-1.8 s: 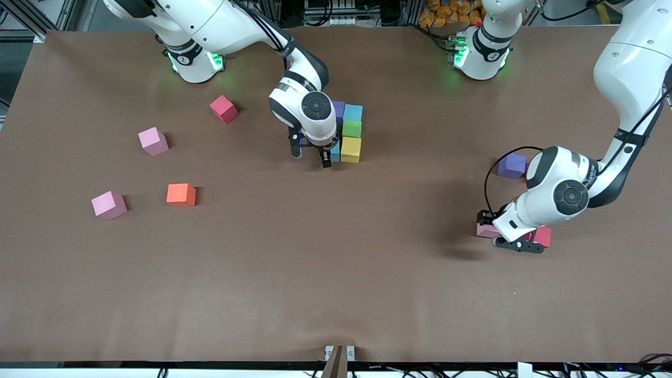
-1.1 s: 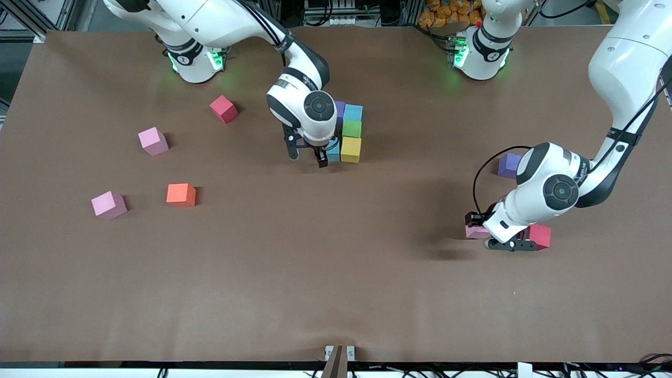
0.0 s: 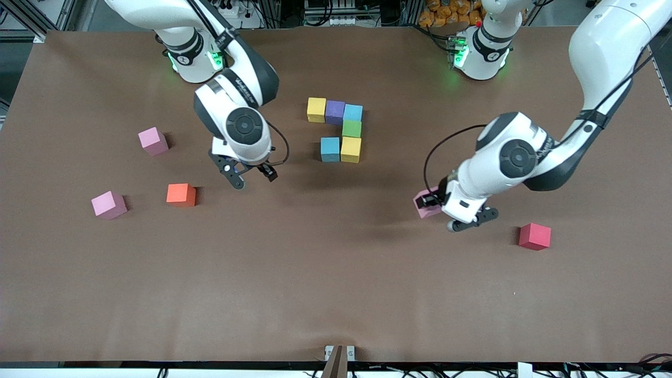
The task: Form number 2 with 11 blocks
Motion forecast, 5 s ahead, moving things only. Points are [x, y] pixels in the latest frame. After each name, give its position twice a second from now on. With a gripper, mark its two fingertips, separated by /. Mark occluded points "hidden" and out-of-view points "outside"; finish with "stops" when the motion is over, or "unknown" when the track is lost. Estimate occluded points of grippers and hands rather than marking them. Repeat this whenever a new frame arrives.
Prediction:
pink block: [428, 204] [393, 182] [367, 170] [345, 159] [324, 148] [314, 144] [308, 141] [304, 140] [300, 142] [302, 142] [308, 143]
orange block: [181, 194] [181, 194] [181, 194] [181, 194] [181, 194] [181, 194] [181, 194] [180, 196] [180, 200] [183, 207] [192, 215]
robot's left gripper: [420, 205]/[437, 198] [387, 186]/[403, 175] [361, 175]/[374, 160] [341, 162]/[350, 146] [322, 153]/[327, 135] [313, 148]/[316, 130] [307, 147]/[309, 130] [302, 147]/[303, 130] [297, 149]/[299, 133] [301, 147]/[303, 132] [307, 149]/[309, 133]
robot's right gripper: [247, 150]/[265, 173] [202, 163]/[229, 177] [149, 179]/[180, 182] [141, 195]/[171, 192] [155, 200]/[183, 197] [161, 199]/[188, 196] [162, 198]/[189, 196] [170, 197]/[190, 195] [171, 201]/[189, 199] [173, 208]/[191, 206] [179, 216]/[199, 212]

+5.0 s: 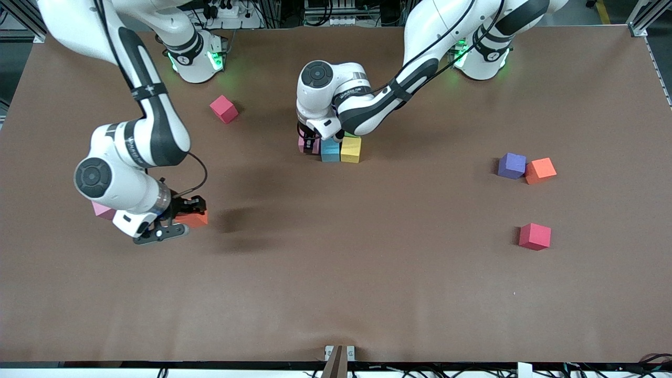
orange block: [193, 215] [211, 210] [215, 212] [218, 213] [218, 213] [218, 213] [218, 213] [220, 213] [230, 211] [243, 207] [246, 206]
robot's right gripper: [181, 217]/[201, 212] [200, 212]/[220, 206] [205, 214]/[224, 208] [207, 216]/[226, 210] [207, 216]/[226, 211] [207, 216]/[226, 211] [206, 217]/[225, 211] [206, 217]/[225, 211] [213, 215]/[232, 209] [234, 207]/[253, 203] [234, 208]/[253, 204]

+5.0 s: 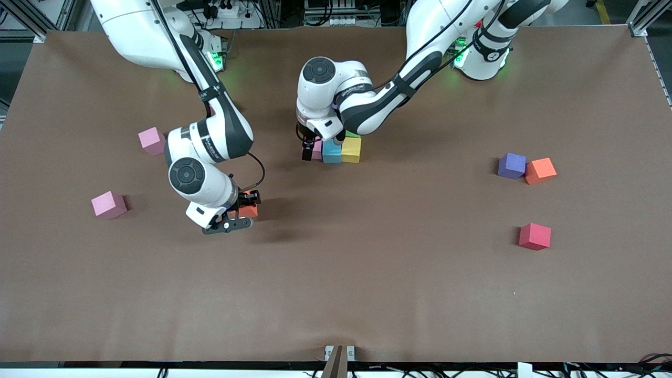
orange block: [246, 206] [256, 203] [279, 191] [300, 183] [311, 175] [313, 171] [313, 171] [313, 170] stops
robot's left gripper: [306, 158]/[308, 134] [317, 167]/[318, 141] [350, 187]/[351, 159] [409, 214]/[415, 185] [460, 223]/[475, 197] [500, 226]/[520, 204] [517, 232]/[540, 214] [517, 233]/[543, 220] [530, 233]/[560, 225] [541, 236]/[571, 232] [537, 236]/[567, 232]
robot's right gripper: [234, 208]/[253, 204] [243, 204]/[262, 201] [270, 189]/[289, 186] [289, 179]/[307, 179] [302, 171]/[320, 172] [304, 169]/[322, 170] [304, 169]/[321, 170] [304, 169]/[321, 169] [303, 167]/[320, 167] stops

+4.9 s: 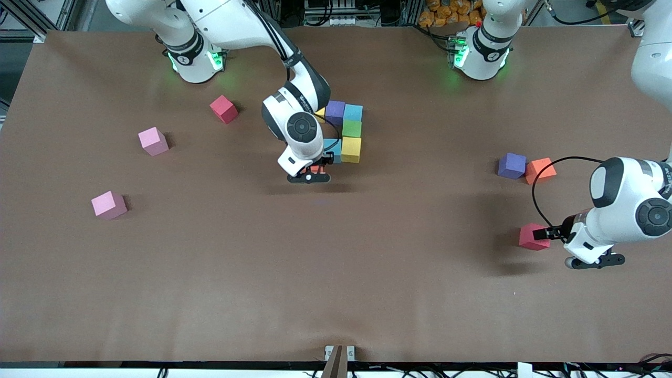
red block: [534, 236] [534, 236] [534, 236] [533, 237] [531, 238] [525, 240] [511, 244] [484, 244] [451, 241] hidden hidden
robot's left gripper: [539, 237]/[568, 232] [530, 236]/[560, 232] [526, 235]/[554, 231] [523, 234]/[551, 230] [523, 233]/[544, 230] [519, 235]/[535, 233] [511, 239]/[527, 236] [472, 239]/[488, 235] [443, 234]/[460, 231] [404, 222]/[421, 220] [369, 204]/[386, 202]
robot's right gripper: [302, 164]/[322, 164] [299, 164]/[325, 163] [296, 164]/[323, 164] [245, 179]/[274, 183] [167, 189]/[193, 202] [85, 192]/[104, 212] [61, 185]/[72, 208] [65, 198]/[75, 220] [88, 201]/[98, 223] [99, 196]/[110, 216] [107, 199]/[116, 213]

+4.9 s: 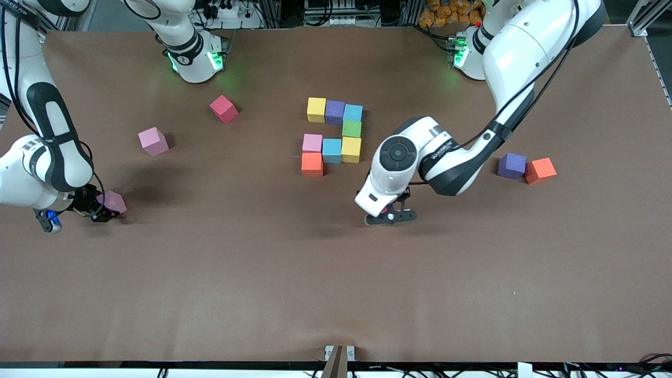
red block: hidden [354, 209] [339, 208] [324, 204] [314, 199] [314, 195] [314, 192] [314, 188] stops
pink block: [110, 205] [106, 212] [114, 219] [131, 227] [132, 229] [135, 228] [140, 227] [157, 218] [169, 211] stops
robot's left gripper: [371, 205]/[388, 203] [348, 200]/[365, 199] [329, 197]/[346, 197] [314, 193]/[330, 193] [306, 190]/[322, 190] [304, 189]/[319, 188] [305, 189]/[320, 188] [306, 182]/[321, 181] stops
robot's right gripper: [107, 198]/[116, 214] [101, 207]/[110, 219] [110, 215]/[119, 227] [126, 223]/[136, 236] [127, 224]/[137, 237] [130, 223]/[141, 236] [134, 223]/[145, 236] [153, 214]/[166, 225] [163, 209]/[177, 219] stops

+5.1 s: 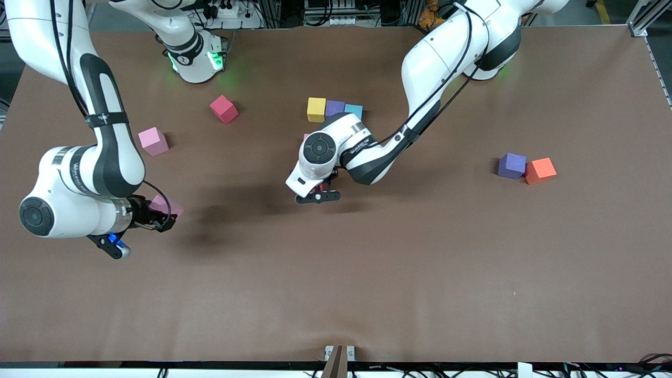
pink block: [166, 208] [166, 207] [167, 207] [167, 207] [167, 207] [167, 207] [167, 207] [182, 208] [219, 205] [261, 199] [286, 195]
robot's left gripper: [305, 181]/[320, 179] [304, 180]/[319, 178] [303, 179]/[319, 178] [304, 179]/[319, 178] [303, 179]/[320, 178] [299, 179]/[325, 176] [294, 179]/[321, 177] [310, 189]/[340, 182] [386, 210]/[417, 194] [455, 206]/[487, 193] [504, 197]/[538, 190]
robot's right gripper: [161, 206]/[175, 217] [161, 206]/[175, 217] [162, 206]/[175, 216] [162, 206]/[175, 216] [161, 206]/[175, 216] [161, 206]/[175, 216] [162, 206]/[175, 216] [170, 206]/[184, 217] [212, 203]/[225, 216] [255, 196]/[267, 210] [287, 191]/[296, 207]

